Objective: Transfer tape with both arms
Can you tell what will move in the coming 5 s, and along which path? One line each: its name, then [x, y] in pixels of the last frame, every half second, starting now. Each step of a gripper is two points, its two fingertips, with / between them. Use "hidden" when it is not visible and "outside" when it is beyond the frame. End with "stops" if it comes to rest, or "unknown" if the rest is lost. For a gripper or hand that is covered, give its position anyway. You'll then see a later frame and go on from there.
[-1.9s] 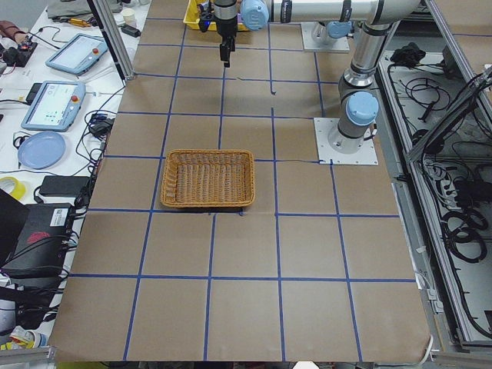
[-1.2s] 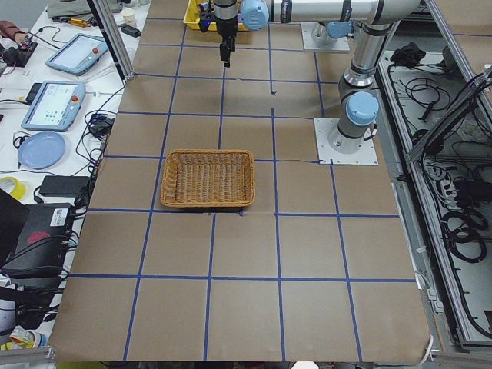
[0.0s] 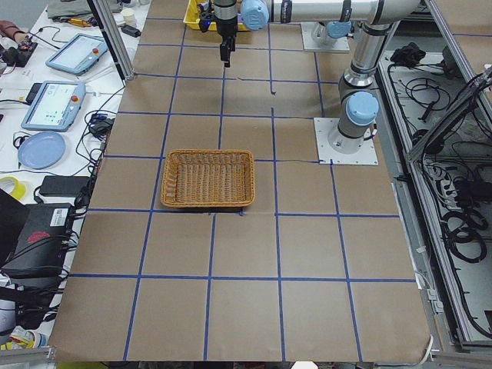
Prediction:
left gripper: outside outside outside outside [221, 13]/[221, 8] [221, 13]/[221, 9] [221, 13]/[221, 10] [221, 12]/[221, 9] [220, 16]/[220, 12] [216, 29]/[216, 26] [214, 39]/[214, 35]

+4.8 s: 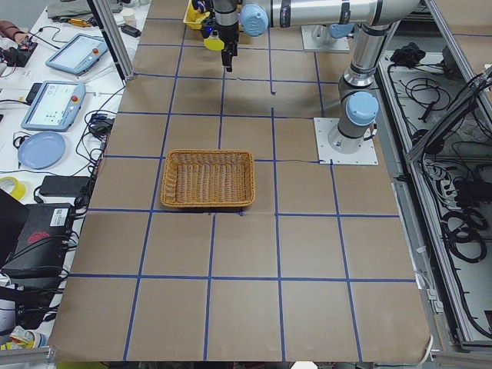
yellow tape roll: [214, 42] [222, 54] [230, 65] [238, 77] [238, 77] [238, 77] [238, 77] [238, 77] [238, 77] [236, 76] [232, 80]
right gripper: [229, 72]/[224, 65] [229, 72]/[225, 66] [230, 72]/[225, 66] [230, 72]/[225, 66] [233, 74]/[229, 69] [236, 77]/[233, 72] [239, 79]/[237, 74] [237, 84]/[236, 79] [235, 86]/[234, 81] [233, 85]/[233, 81] [228, 89]/[229, 85]

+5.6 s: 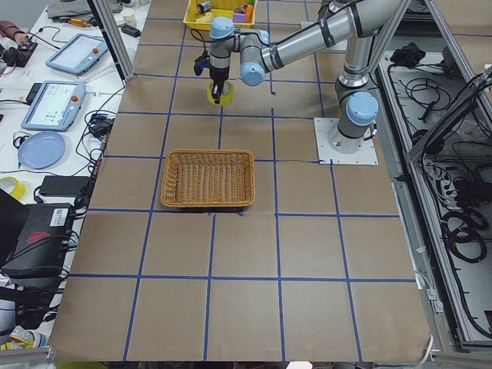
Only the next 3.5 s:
yellow tape roll: [221, 93] [218, 131] [215, 170] [214, 180] stops
right gripper: [216, 103]/[218, 98] [213, 142]/[214, 138] [210, 181]/[211, 177] [201, 181]/[203, 175] [190, 170]/[194, 162] [199, 127]/[200, 120] [209, 80]/[207, 74] [216, 65]/[212, 58]

